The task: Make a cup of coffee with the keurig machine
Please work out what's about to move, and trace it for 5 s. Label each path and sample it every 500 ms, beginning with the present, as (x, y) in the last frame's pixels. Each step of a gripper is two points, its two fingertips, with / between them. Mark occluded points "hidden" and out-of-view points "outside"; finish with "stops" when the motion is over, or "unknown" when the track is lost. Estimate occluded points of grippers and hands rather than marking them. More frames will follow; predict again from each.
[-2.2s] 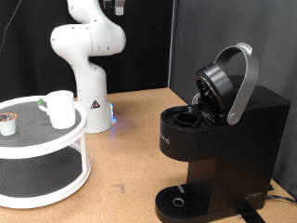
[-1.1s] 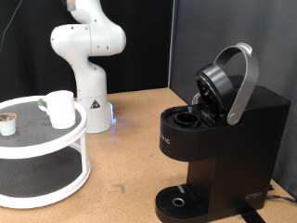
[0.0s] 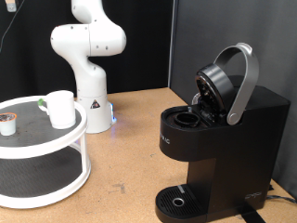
white coffee pod with orange rim: (7, 124) (7, 124) (7, 124) (7, 124) (7, 124) (7, 124) (7, 124) (7, 124) (7, 124) (7, 121) (22, 108)
robot gripper: (12, 10)/(13, 4) (9, 34)/(11, 26) (3, 60)/(5, 50) (1, 73)/(3, 63) (1, 94)/(1, 82) (0, 112)/(1, 99) (1, 124)/(5, 110) (5, 127)/(8, 115) (7, 125)/(8, 117) (7, 121)/(8, 114) (20, 106)/(21, 100)

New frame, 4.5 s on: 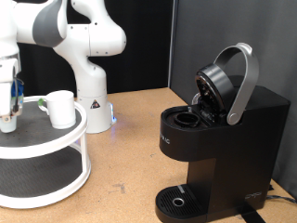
white coffee pod with orange rim: (7, 121) (22, 108) (36, 94) (51, 86) (73, 69) (90, 58) (110, 55) (139, 53) (169, 53) (168, 64) (173, 87)
robot gripper: (7, 121)/(8, 114) (20, 106)/(21, 100) (34, 91)/(33, 86) (48, 82)/(46, 78) (71, 66)/(67, 63) (88, 55)/(83, 53) (109, 52)/(103, 49) (140, 49)/(133, 47) (171, 47)/(162, 46) (170, 59)/(162, 57) (175, 83)/(168, 79)

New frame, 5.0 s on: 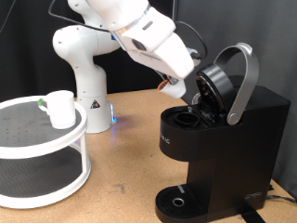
white coffee pod with orange rim: (173, 87) (176, 96) (179, 104) (182, 112) (184, 113) (185, 113) (185, 113) (185, 112) (185, 111) (187, 115) (187, 115)
robot gripper: (175, 83)/(168, 79) (179, 91)/(171, 88) (183, 100)/(175, 96) (186, 108)/(178, 104) (188, 111)/(178, 105) (192, 120)/(173, 108) (198, 120)/(171, 105) (199, 110)/(169, 97) (196, 100)/(164, 87) (196, 110)/(166, 93) (196, 107)/(167, 93)

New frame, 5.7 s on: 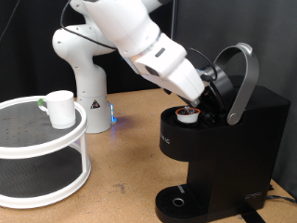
robot gripper: (197, 104)/(169, 93) (188, 84)/(164, 76) (179, 64)/(159, 59) (172, 43)/(153, 39) (193, 29)/(170, 26) (218, 20)/(192, 18) (243, 14)/(216, 12) (263, 22)/(235, 18) (270, 33)/(248, 28) (270, 38)/(259, 35) (266, 45)/(259, 42)

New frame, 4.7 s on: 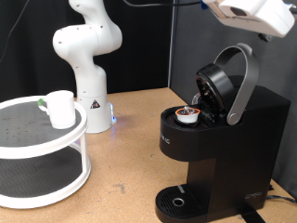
black coffee machine lid with silver handle: (227, 85) (227, 85) (225, 84) (218, 85) (208, 88) (203, 97) (200, 103) (199, 106) (199, 110) stops
robot gripper: (270, 40)/(263, 38) (261, 45)/(255, 42) (250, 45)/(244, 42) (235, 47)/(229, 45) (215, 51)/(209, 48) (205, 73)/(200, 70) (197, 89)/(193, 85) (194, 95)/(190, 91) (191, 101)/(188, 97) (195, 84)/(191, 81) (192, 71)/(188, 68)

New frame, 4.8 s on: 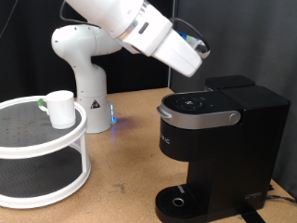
robot gripper: (198, 70)/(194, 67) (184, 72)/(181, 69) (170, 74)/(168, 71) (146, 70)/(145, 66) (123, 53)/(124, 49) (109, 49)/(110, 45) (89, 47)/(90, 43) (66, 45)/(68, 41) (44, 41)/(47, 37) (36, 45)/(40, 41) (34, 53)/(39, 48)

